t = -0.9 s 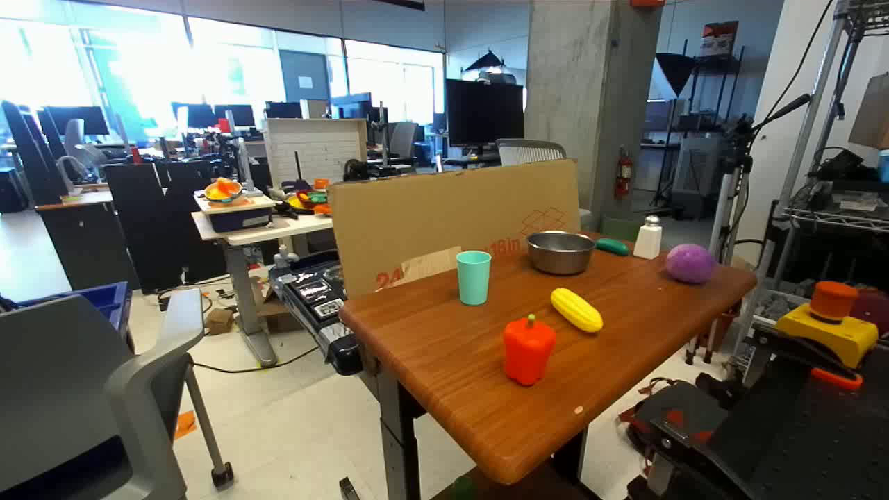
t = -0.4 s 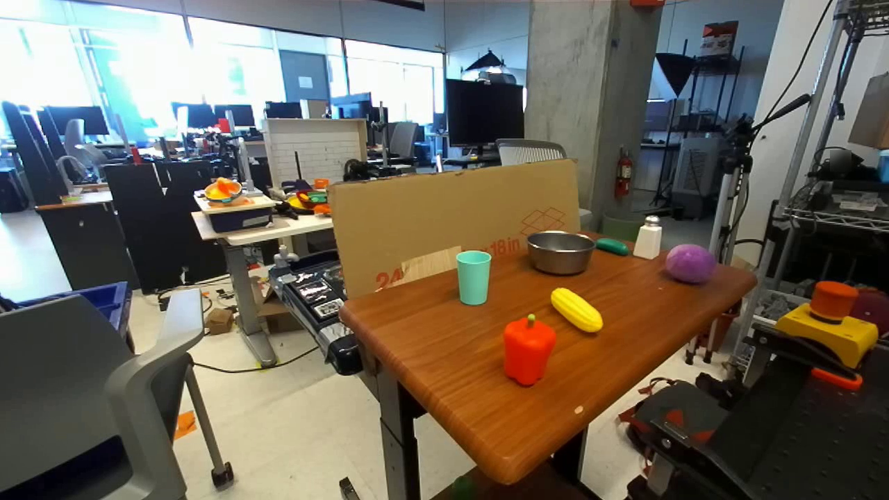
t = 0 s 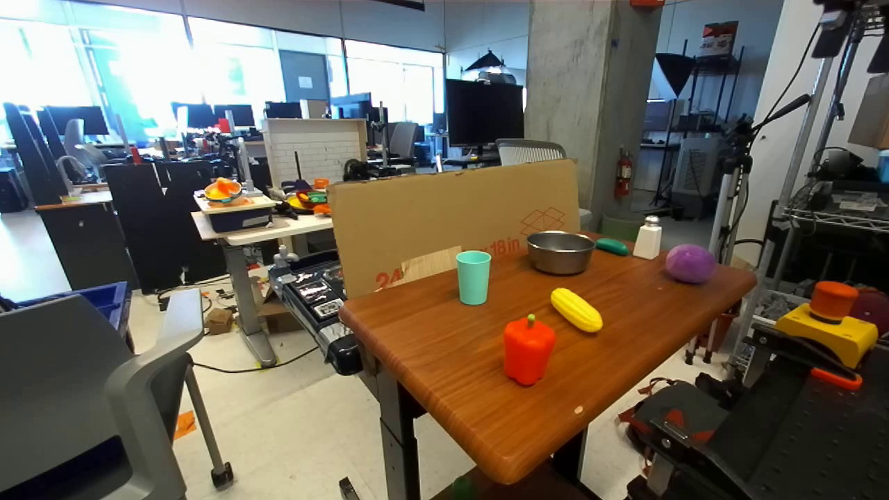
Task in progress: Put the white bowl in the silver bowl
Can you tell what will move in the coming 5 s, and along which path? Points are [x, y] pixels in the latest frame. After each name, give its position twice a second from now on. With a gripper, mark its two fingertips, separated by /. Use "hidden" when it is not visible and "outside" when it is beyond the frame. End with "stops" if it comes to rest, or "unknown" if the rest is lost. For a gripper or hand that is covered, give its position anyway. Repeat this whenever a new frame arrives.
white salt shaker: [649, 239] [649, 239] [649, 239] [651, 239] [652, 239] [654, 237] [654, 205] [639, 191] [607, 198] [576, 205] [571, 219]
gripper: [885, 71]/[833, 58] [782, 136]/[728, 136] [702, 187]/[655, 192] [674, 210]/[630, 217] [678, 218]/[634, 226] [670, 225]/[645, 230] [667, 210]/[648, 213] [655, 155]/[635, 156] [608, 160]/[589, 160] [587, 192]/[568, 193] [571, 221]/[553, 223]

